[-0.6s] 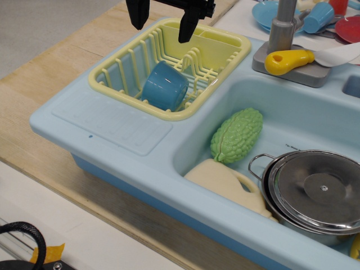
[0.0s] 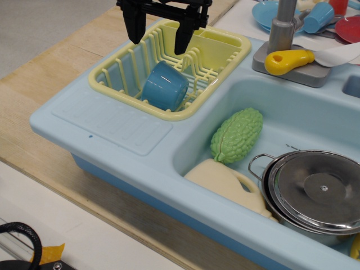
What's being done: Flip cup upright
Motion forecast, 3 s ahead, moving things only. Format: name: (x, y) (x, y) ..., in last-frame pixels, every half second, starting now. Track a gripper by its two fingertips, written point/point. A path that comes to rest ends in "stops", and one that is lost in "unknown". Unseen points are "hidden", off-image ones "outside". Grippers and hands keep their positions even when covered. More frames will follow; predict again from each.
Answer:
blue plastic cup with handle: (165, 87) (165, 87) (165, 87) (161, 85) (158, 84) (157, 80) (166, 72)
black robot gripper: (136, 43)/(178, 54) (142, 55)/(183, 60) (148, 66)/(188, 67) (156, 72)/(185, 74) (164, 78)/(183, 81) (172, 81)/(182, 85) (180, 76)/(192, 81)

